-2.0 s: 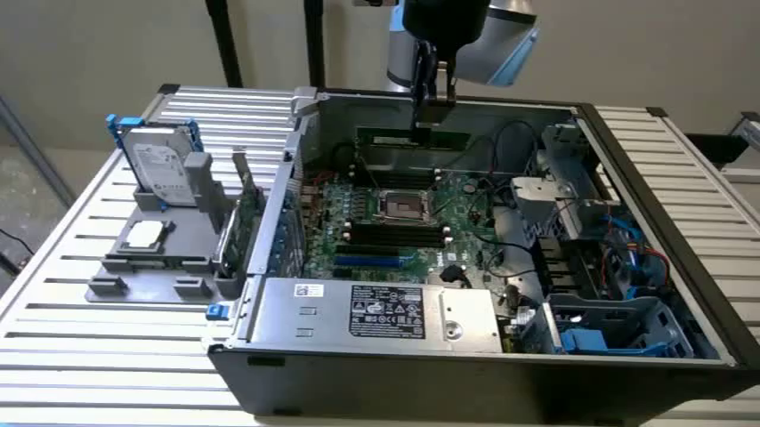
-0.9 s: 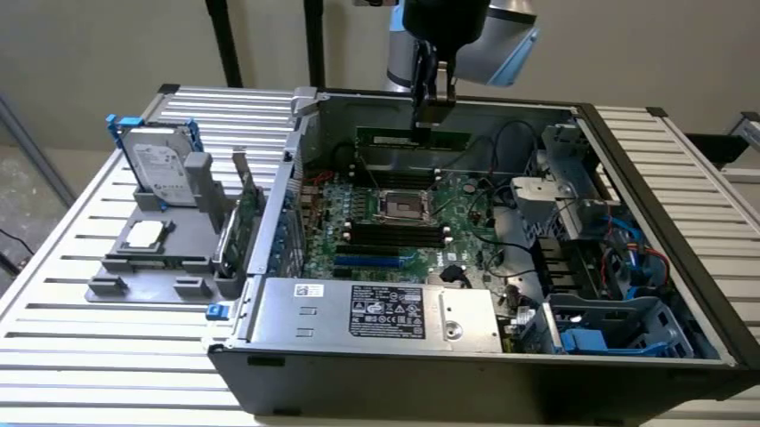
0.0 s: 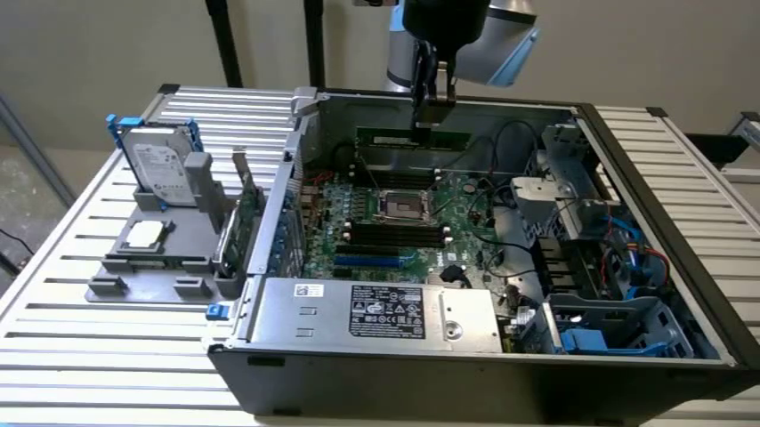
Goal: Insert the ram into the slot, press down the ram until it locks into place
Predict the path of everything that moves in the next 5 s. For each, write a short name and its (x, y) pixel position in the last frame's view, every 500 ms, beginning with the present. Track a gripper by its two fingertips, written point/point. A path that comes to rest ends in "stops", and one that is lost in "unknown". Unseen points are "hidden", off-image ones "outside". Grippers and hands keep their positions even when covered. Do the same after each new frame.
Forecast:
green RAM stick: (412, 139) (411, 144) (410, 149) (410, 155) (408, 161) (408, 169) (407, 177) (406, 185) (406, 193) (405, 199) (404, 204)
gripper: (417, 140)/(417, 141) (416, 143)/(417, 145) (416, 150)/(416, 151) (415, 155)/(415, 157) (414, 161)/(414, 163) (413, 168)/(413, 169) (413, 176)/(413, 177) (413, 185)/(413, 187) (412, 193)/(412, 195) (411, 199)/(412, 200) (409, 204)/(409, 205)

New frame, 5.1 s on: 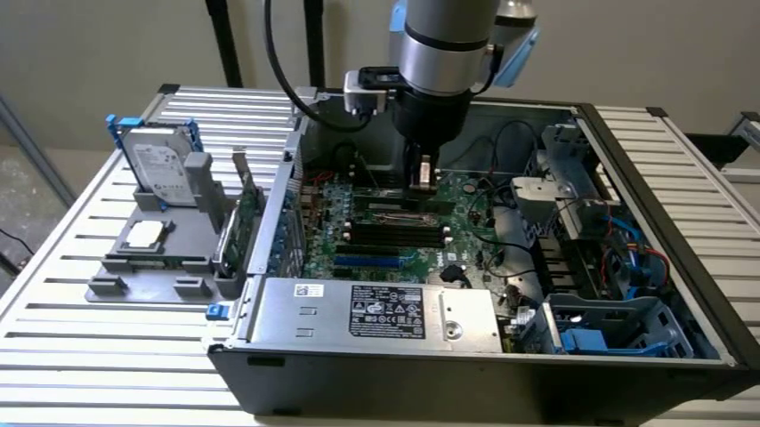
green RAM stick: (404, 205) (402, 211) (401, 216) (400, 221) (399, 224) (399, 226) (398, 229) stops
gripper: (409, 205)/(409, 206) (406, 209)/(407, 211) (406, 213)/(406, 215) (405, 217)/(405, 219) (404, 220)/(404, 222) (404, 224)/(405, 225) stops

